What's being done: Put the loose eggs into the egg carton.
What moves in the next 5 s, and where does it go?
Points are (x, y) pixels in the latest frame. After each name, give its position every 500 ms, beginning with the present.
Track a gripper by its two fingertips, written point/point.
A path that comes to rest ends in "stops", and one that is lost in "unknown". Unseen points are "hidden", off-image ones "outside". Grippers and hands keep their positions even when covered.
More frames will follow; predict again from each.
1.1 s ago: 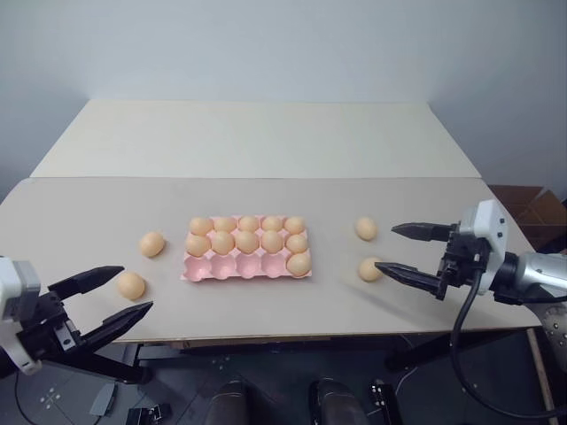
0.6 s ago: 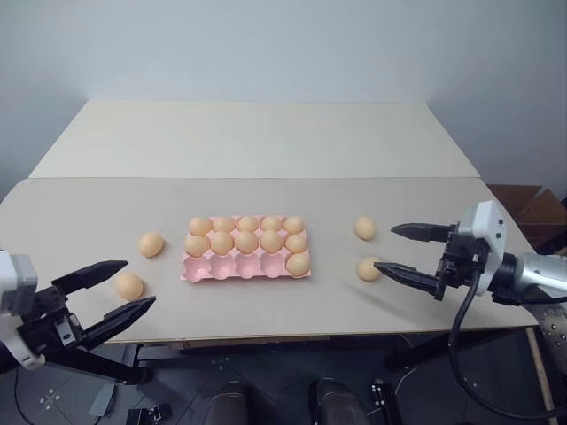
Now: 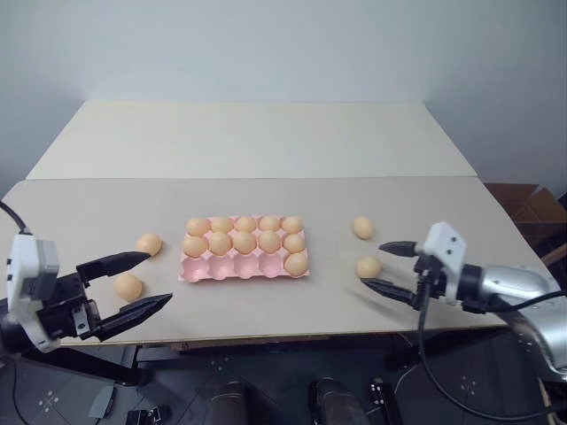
tan egg: (369, 268) (336, 264) (295, 260) (268, 263) stops
tan egg: (362, 228) (362, 228) (362, 228) (361, 228) (361, 227) (358, 226) (359, 225) (336, 225) (248, 233) (242, 257) (240, 266)
tan egg: (128, 287) (126, 288) (126, 288) (124, 289) (125, 289) (123, 290) (122, 290) (120, 291) (117, 293) (118, 292) (121, 290)
tan egg: (149, 245) (148, 246) (148, 246) (146, 246) stops
left gripper: (173, 294)/(151, 255) (175, 292)/(154, 252) (173, 293)/(152, 252) (169, 294)/(147, 255) (160, 292)/(137, 255) (148, 291)/(124, 259) (153, 286)/(130, 252) (153, 289)/(130, 255) (150, 290)/(126, 256) (147, 290)/(121, 257) (145, 291)/(118, 260)
right gripper: (360, 280)/(377, 247) (321, 276)/(338, 249) (280, 271)/(296, 245) (266, 267)/(286, 235) (324, 254)/(346, 222) (367, 266)/(390, 238) (346, 233)/(368, 215) (322, 225)/(342, 213) (238, 233)/(261, 216) (252, 230)/(276, 203) (309, 246)/(331, 214)

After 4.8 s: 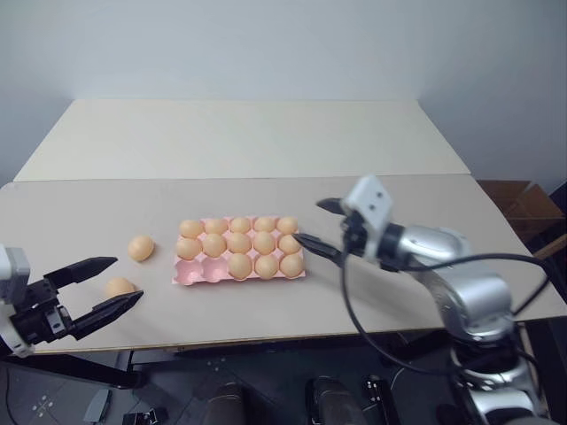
tan egg: (120, 290) (123, 288) (126, 287) (146, 281) (189, 271) (219, 266) stops
tan egg: (141, 248) (144, 247) (147, 246) (147, 246) (148, 246) (148, 246) (150, 245) (152, 243) (148, 246) (149, 244) (179, 261)
left gripper: (144, 291)/(118, 259) (147, 291)/(119, 261) (151, 280)/(125, 276) (171, 274)/(144, 275) (208, 269)/(185, 260) (222, 271)/(195, 250) (170, 287)/(141, 263) (132, 285)/(98, 263) (167, 236)/(133, 227) (165, 243)/(139, 237) (195, 268)/(176, 249)
right gripper: (291, 235)/(315, 204) (336, 263)/(354, 230) (343, 270)/(359, 234) (339, 265)/(356, 230) (338, 258)/(358, 224) (337, 257)/(358, 223) (342, 265)/(358, 229) (346, 268)/(359, 230) (343, 264)/(358, 225) (342, 259)/(358, 220) (341, 259)/(358, 220)

